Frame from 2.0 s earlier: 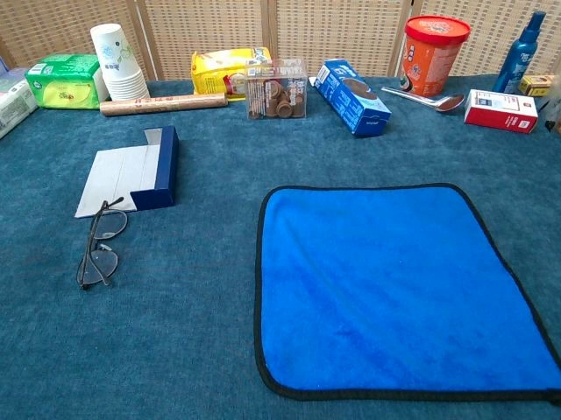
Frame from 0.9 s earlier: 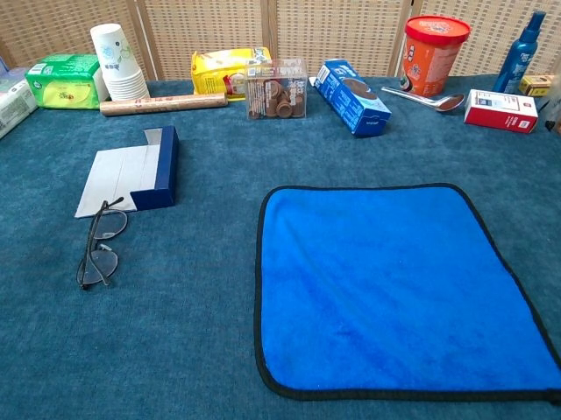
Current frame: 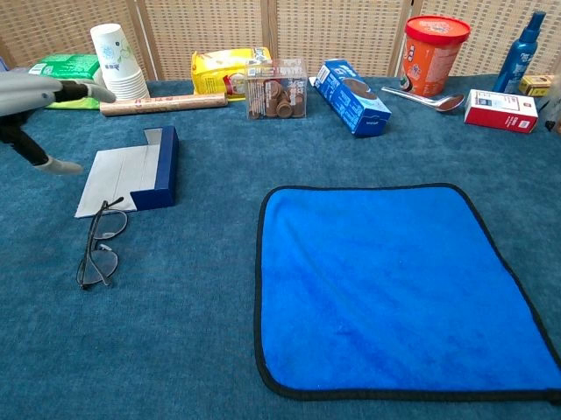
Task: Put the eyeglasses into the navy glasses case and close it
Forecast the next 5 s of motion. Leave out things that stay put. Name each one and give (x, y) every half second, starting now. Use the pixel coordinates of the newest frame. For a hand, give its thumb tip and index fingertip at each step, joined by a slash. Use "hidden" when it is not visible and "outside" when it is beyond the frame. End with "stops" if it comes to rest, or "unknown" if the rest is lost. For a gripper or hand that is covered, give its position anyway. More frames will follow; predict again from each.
navy glasses case: (133, 174) (133, 175) (144, 178) (174, 181) (174, 181) (174, 181) (173, 181) (162, 199) (139, 220) (135, 227) (135, 227)
dark-framed eyeglasses: (103, 244) (103, 244) (109, 247) (130, 254) (130, 254) (130, 254) (130, 254) (129, 267) (117, 277) (115, 283) (115, 283)
five-fingered robot hand: (82, 169)/(115, 99) (131, 176)/(164, 113) (171, 182)/(209, 121) (204, 175)/(235, 113) (193, 162)/(218, 111) (207, 159)/(229, 115) (205, 164)/(226, 121) (174, 173)/(201, 130) (119, 197)/(153, 148) (106, 171)/(131, 118) (95, 187)/(111, 153)

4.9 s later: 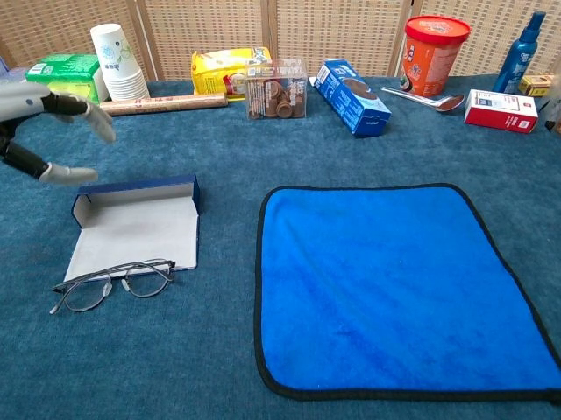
dark-framed eyeglasses: (115, 283) (115, 283) (115, 283) (115, 283) (115, 283) (115, 283) (115, 283) (112, 280) (112, 266) (113, 256) (113, 256)
five-fingered robot hand: (96, 175)/(113, 140) (89, 236)/(104, 206) (96, 280)/(108, 246) (111, 283)/(116, 254) (117, 283)/(115, 260) (117, 283)/(113, 265) (117, 283)/(108, 272) (115, 272)/(99, 269) (115, 254)/(101, 252) (114, 222)/(96, 224) (114, 204)/(116, 201)

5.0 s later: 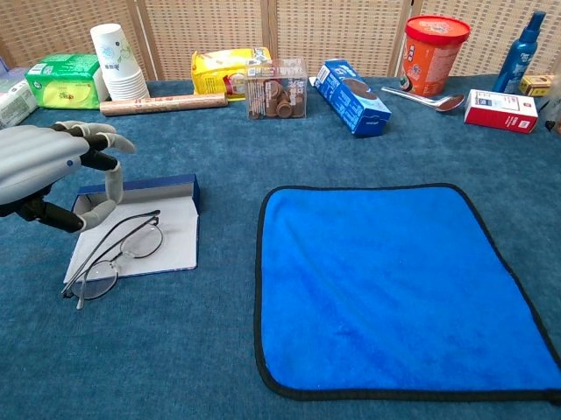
five-fingered robot hand: (114, 204)/(116, 201) (119, 270)/(139, 241) (118, 261)/(138, 224) (101, 266)/(122, 229) (106, 277)/(128, 242) (91, 292)/(117, 257) (75, 287)/(100, 253) (79, 305)/(100, 278) (70, 283)/(89, 255) (73, 262)/(91, 234) (87, 248)/(99, 225)

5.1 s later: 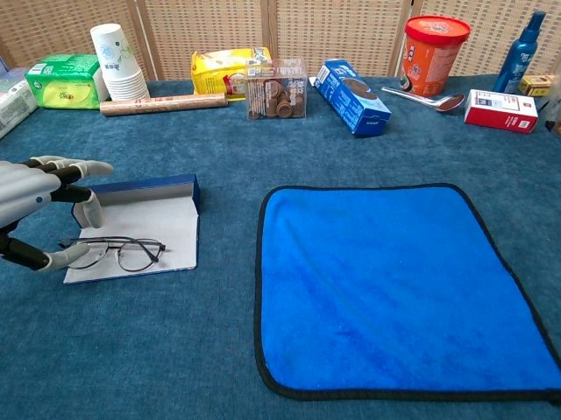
dark-framed eyeglasses: (111, 254) (111, 254) (111, 254) (114, 250) (124, 238) (124, 238) (127, 232) (131, 223) (131, 220) (131, 220) (137, 214)
five-fingered robot hand: (89, 247)/(97, 226) (111, 236)/(116, 220) (89, 276)/(100, 258) (100, 264)/(109, 244) (112, 253)/(120, 233) (110, 267)/(120, 246) (125, 249)/(132, 230) (126, 241)/(134, 221) (117, 249)/(127, 227) (97, 249)/(105, 228) (125, 219)/(127, 199)

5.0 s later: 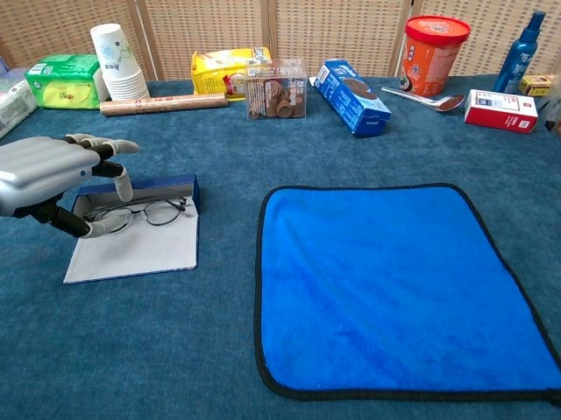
navy glasses case: (135, 227) (135, 227) (135, 226) (134, 226) (133, 225) (133, 225) (133, 225) (133, 225) (134, 227) (139, 239) (136, 262)
dark-framed eyeglasses: (137, 214) (137, 214) (136, 213) (134, 206) (134, 206) (135, 205) (139, 203) (139, 203) (139, 204) (147, 214) (147, 234)
five-fingered robot hand: (125, 219)/(127, 199) (126, 221)/(130, 202) (119, 230)/(125, 214) (120, 216)/(124, 201) (130, 223)/(136, 206) (145, 222)/(150, 204) (153, 215)/(158, 195) (142, 195)/(160, 159) (153, 155)/(169, 157) (177, 163)/(194, 167) (181, 181)/(202, 184)

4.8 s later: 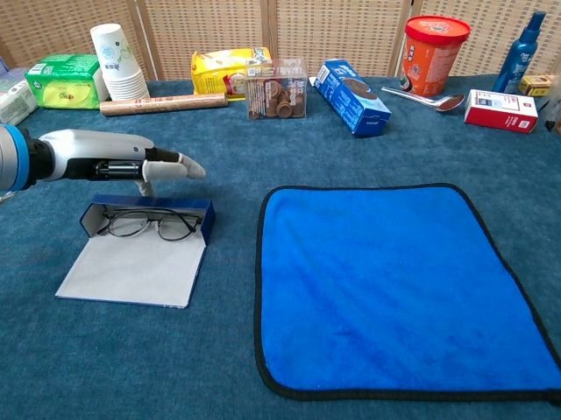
navy glasses case: (139, 249) (131, 280) (128, 287) (125, 298) (114, 320) (104, 342) (94, 360) (80, 377) (72, 387) (69, 394) (67, 396)
dark-framed eyeglasses: (150, 224) (144, 250) (139, 256) (137, 266) (128, 283) (121, 302) (112, 318) (97, 332) (89, 342) (87, 349) (85, 351)
five-fingered robot hand: (187, 171)/(204, 175) (174, 196)/(199, 198) (173, 204)/(200, 203) (174, 216)/(205, 214) (162, 236)/(198, 231) (154, 255)/(194, 249) (144, 270)/(188, 263) (124, 282)/(172, 274) (115, 292)/(166, 284) (111, 300)/(165, 290) (97, 282)/(152, 264)

